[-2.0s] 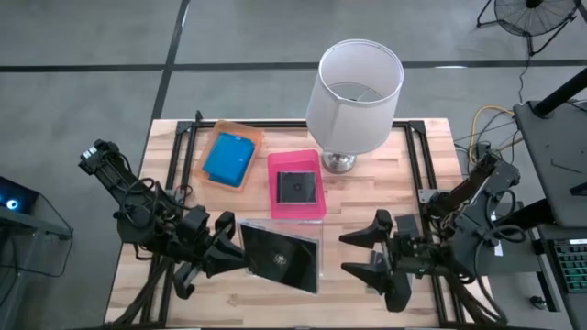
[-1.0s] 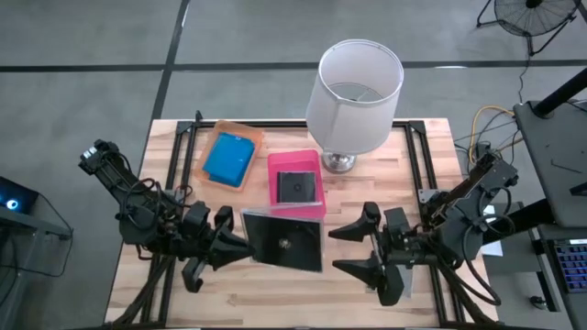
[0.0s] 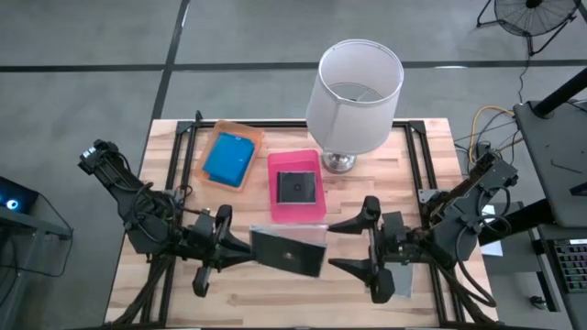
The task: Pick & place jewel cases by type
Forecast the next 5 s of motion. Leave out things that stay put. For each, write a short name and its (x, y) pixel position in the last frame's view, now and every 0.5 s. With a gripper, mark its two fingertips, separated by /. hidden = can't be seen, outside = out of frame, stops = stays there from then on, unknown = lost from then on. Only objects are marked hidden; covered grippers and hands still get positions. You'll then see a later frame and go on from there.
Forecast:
black CD jewel case with clear lid: (288, 251) (288, 248) (287, 245) (288, 241) (288, 242) (287, 245) (284, 252) (284, 256) (290, 250) (294, 247) (299, 246)
robot's left gripper: (258, 254)/(258, 254) (257, 251)/(256, 251) (256, 250)/(256, 250) (257, 246)/(257, 246) (257, 249)/(257, 250) (257, 251)/(257, 252) (251, 251)/(251, 251) (252, 255)/(252, 255) (260, 249)/(260, 250) (264, 245)/(263, 246) (272, 247)/(272, 247)
robot's right gripper: (328, 259)/(327, 229) (327, 257)/(326, 228) (326, 260)/(325, 228) (319, 259)/(319, 224) (312, 252)/(315, 219) (311, 251)/(314, 219) (329, 266)/(328, 231) (329, 265)/(328, 229) (329, 267)/(326, 232) (325, 263)/(323, 229) (320, 266)/(318, 232)

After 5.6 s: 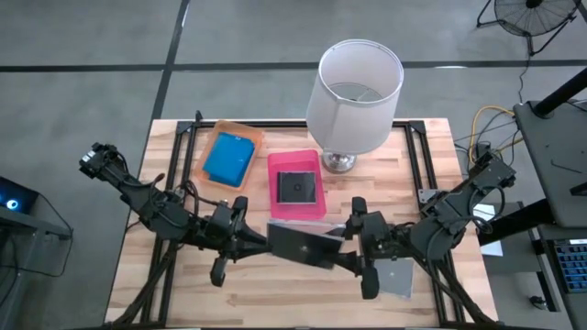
black CD jewel case with clear lid: (305, 245) (305, 241) (305, 244) (305, 246) (305, 249) (300, 232) (297, 216) (302, 217) (307, 219) (310, 221) (311, 225)
robot's left gripper: (273, 246)/(273, 247) (273, 245)/(272, 247) (268, 237)/(267, 244) (263, 226)/(261, 241) (248, 204)/(249, 218) (248, 203)/(249, 217) (246, 194)/(249, 206) (249, 199)/(251, 209) (259, 203)/(260, 210) (271, 209)/(271, 213) (277, 216)/(276, 220)
robot's right gripper: (318, 254)/(318, 238) (318, 247)/(318, 244) (319, 247)/(319, 246) (319, 247)/(319, 246) (319, 249)/(319, 248) (317, 213)/(317, 212) (309, 219)/(309, 219) (313, 229)/(313, 229) (321, 228)/(321, 228) stops

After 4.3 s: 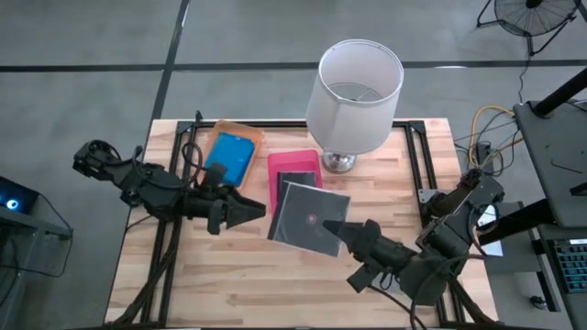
black CD jewel case with clear lid: (310, 220) (311, 223) (310, 225) (309, 225) (308, 220) (307, 216) (308, 215) (305, 211) (298, 205) (288, 199) (277, 198)
robot's left gripper: (266, 206)/(266, 211) (274, 213)/(273, 217) (280, 218)/(279, 221) (277, 217)/(277, 221) (275, 215)/(275, 218) (283, 216)/(282, 219) (283, 216)/(283, 218) (283, 216)/(283, 216) (272, 204)/(272, 205) (262, 200)/(262, 201) (250, 196)/(250, 197)
robot's right gripper: (324, 222)/(324, 222) (323, 224)/(323, 224) (323, 224)/(323, 224) (322, 224)/(322, 224) (322, 222)/(322, 222) (321, 219)/(321, 219) (321, 219)/(321, 219) (322, 220)/(321, 218) (349, 228)/(353, 220) (367, 207)/(376, 193) (366, 231)/(368, 221)

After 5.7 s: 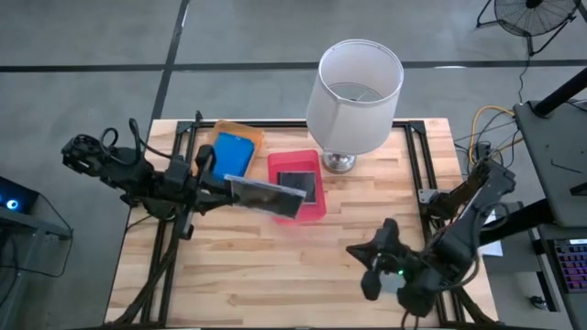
black CD jewel case with clear lid: (263, 197) (250, 192) (109, 288) (86, 317) (139, 296) (223, 253) (260, 201) (274, 175) (275, 175) (279, 173) (283, 163)
robot's left gripper: (241, 196)/(241, 197) (229, 191)/(229, 192) (133, 265)/(132, 266) (110, 310)/(108, 310) (107, 322)/(106, 322) (217, 268)/(216, 269) (241, 204)/(240, 205) (249, 182)/(249, 183) (259, 181)/(260, 182) (263, 178)/(264, 178) (268, 167)/(269, 167)
robot's right gripper: (347, 248)/(347, 248) (321, 240)/(321, 240) (306, 232)/(306, 232) (305, 233)/(305, 233) (304, 233)/(304, 233) (303, 233)/(303, 233) (307, 229)/(307, 229) (324, 240)/(324, 240) (339, 246)/(339, 245) (339, 243)/(339, 243) (339, 239)/(339, 239)

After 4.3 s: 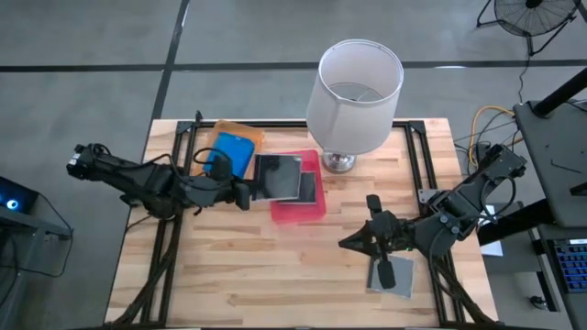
black CD jewel case with clear lid: (277, 177) (281, 167) (284, 162) (289, 173) (293, 182) (295, 182) stops
robot's left gripper: (262, 182)/(262, 182) (268, 174)/(268, 174) (270, 162)/(271, 162) (277, 175)/(278, 175) (284, 183)/(285, 183) (285, 183)/(285, 183) (286, 183)/(287, 182) (285, 185)/(289, 183) (285, 186)/(289, 185) stops
robot's right gripper: (339, 245)/(339, 245) (339, 242)/(339, 242) (338, 236)/(338, 236) stops

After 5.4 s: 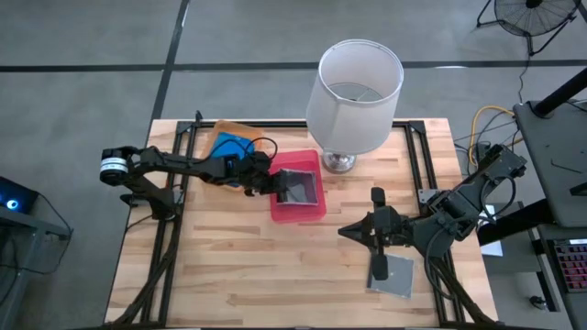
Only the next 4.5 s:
robot's left gripper: (283, 190)/(287, 189) (280, 188)/(284, 187) (285, 184)/(289, 184) (291, 207)/(291, 207) (288, 224)/(288, 224) stops
robot's right gripper: (338, 232)/(338, 232) (339, 232)/(339, 232) (339, 232)/(339, 232) (339, 232)/(339, 232) (340, 239)/(340, 239) (340, 258)/(340, 258) (359, 278)/(359, 278) (379, 291)/(379, 291) (393, 290)/(393, 290) (398, 284)/(398, 284)

